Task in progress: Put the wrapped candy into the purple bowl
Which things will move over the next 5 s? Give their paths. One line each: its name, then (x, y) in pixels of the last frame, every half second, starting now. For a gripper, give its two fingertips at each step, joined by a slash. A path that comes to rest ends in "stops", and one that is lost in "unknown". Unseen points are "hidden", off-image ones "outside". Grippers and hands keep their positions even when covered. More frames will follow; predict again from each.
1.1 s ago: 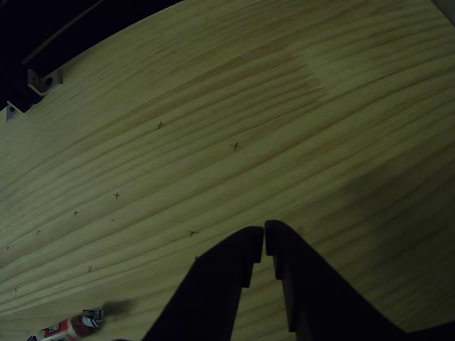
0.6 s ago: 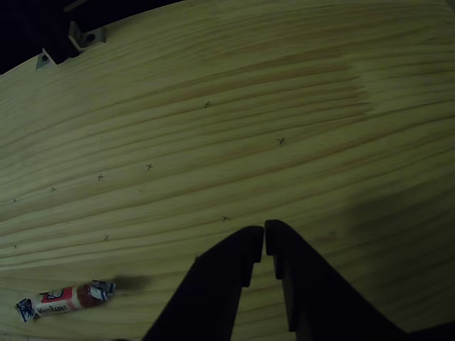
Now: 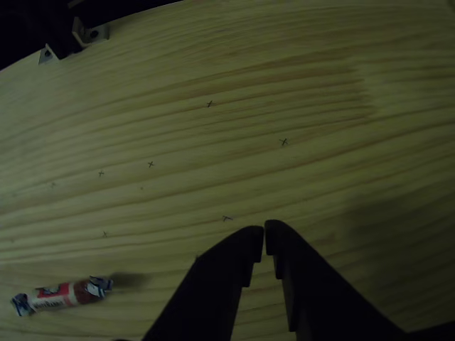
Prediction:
White Rabbit wrapped candy: (63, 296) (65, 290) (95, 263) (106, 207) (167, 150) (216, 147) (233, 156) (207, 173) (213, 196) (222, 206) (230, 204)
black two-finger gripper: (262, 227)/(266, 222) (262, 227)/(266, 222) (262, 227)/(266, 222) (262, 227)/(266, 222) (262, 227)/(266, 222) (243, 226)/(266, 222) (198, 223)/(266, 222) (169, 222)/(266, 222) (164, 222)/(266, 222) (172, 222)/(266, 222) (197, 223)/(266, 222)

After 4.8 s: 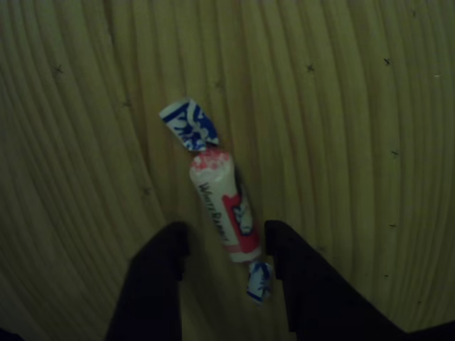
White Rabbit wrapped candy: (224, 203) (239, 206) (245, 207) (245, 208) (245, 207) (245, 207) (242, 195) (200, 189) (95, 223) hidden hidden
black two-finger gripper: (186, 222)/(266, 222) (215, 223)/(267, 222) (226, 224)/(267, 222) (226, 224)/(267, 222) (226, 224)/(267, 222) (226, 224)/(267, 222) (223, 224)/(266, 222) (221, 224)/(266, 222) (262, 227)/(266, 222) stops

